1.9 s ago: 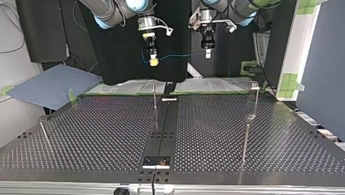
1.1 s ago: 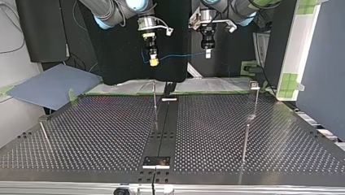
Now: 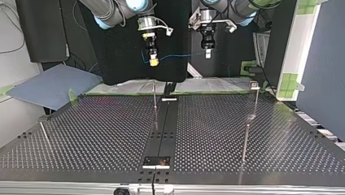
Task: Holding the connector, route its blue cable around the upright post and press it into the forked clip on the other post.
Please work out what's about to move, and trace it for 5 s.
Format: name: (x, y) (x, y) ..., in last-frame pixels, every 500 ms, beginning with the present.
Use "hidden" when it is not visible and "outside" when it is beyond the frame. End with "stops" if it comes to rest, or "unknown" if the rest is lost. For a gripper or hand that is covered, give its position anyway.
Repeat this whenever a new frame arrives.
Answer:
thin blue cable: (191, 55) (191, 55) (191, 55) (191, 55) (191, 55) (191, 55) (191, 55) (192, 53) (192, 51) (192, 50) (192, 47)
robot's left gripper: (208, 56) (208, 56) (208, 56) (208, 56) (208, 56) (208, 56) (208, 56) (207, 56) (209, 54) (211, 49) (211, 45)
robot's right gripper: (154, 62) (154, 62) (154, 62) (154, 62) (154, 62) (154, 62) (154, 62) (156, 58) (156, 57) (156, 57) (157, 53)

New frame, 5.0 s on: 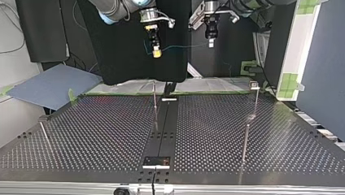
thin blue cable: (192, 47) (193, 48) (192, 57) (192, 66) (194, 72) (203, 81) (213, 93) (220, 106) (225, 116) (228, 123) (228, 125)
robot's left gripper: (211, 45) (214, 47) (211, 58) (214, 68) (217, 78) (235, 90) (264, 102) (284, 123) (284, 133) (294, 144) (286, 149)
robot's right gripper: (157, 53) (155, 54) (156, 63) (151, 73) (150, 76) (153, 83) (158, 95) (165, 107) (169, 119) (173, 127) (175, 126)

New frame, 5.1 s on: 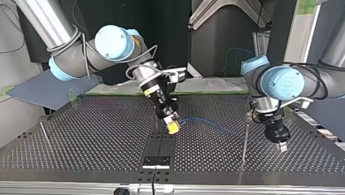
thin blue cable: (227, 125) (226, 126) (225, 127) (223, 127) (220, 126) (214, 123) (207, 122) (197, 120) (192, 117) (195, 112) (200, 106)
robot's left gripper: (283, 148) (275, 148) (273, 149) (268, 149) (264, 147) (256, 145) stops
robot's right gripper: (175, 125) (176, 125) (174, 131) (171, 128) (173, 122) (166, 112) (151, 108) (131, 105) (112, 97) (114, 81) (122, 64)

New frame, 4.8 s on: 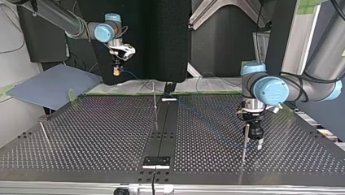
thin blue cable: (198, 108) (202, 102) (203, 100) (203, 99) (203, 98) (205, 98) stops
robot's left gripper: (254, 144) (254, 144) (253, 143) (252, 143) (249, 142) (248, 141) stops
robot's right gripper: (118, 72) (127, 54) (130, 50) (133, 52) (135, 46) (135, 47) (133, 47) (129, 53) (126, 61) (119, 68) (118, 67)

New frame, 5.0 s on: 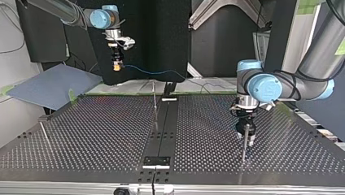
robot's left gripper: (246, 140) (248, 133) (261, 116) (281, 120) (291, 131) (281, 122) (269, 111) (266, 110) (268, 108) (266, 108) (261, 115)

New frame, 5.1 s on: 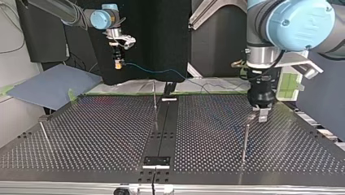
robot's left gripper: (260, 114) (242, 108) (225, 107) (223, 108) (219, 110) (224, 115) (226, 117) (231, 117) (233, 117) (238, 120) (239, 127)

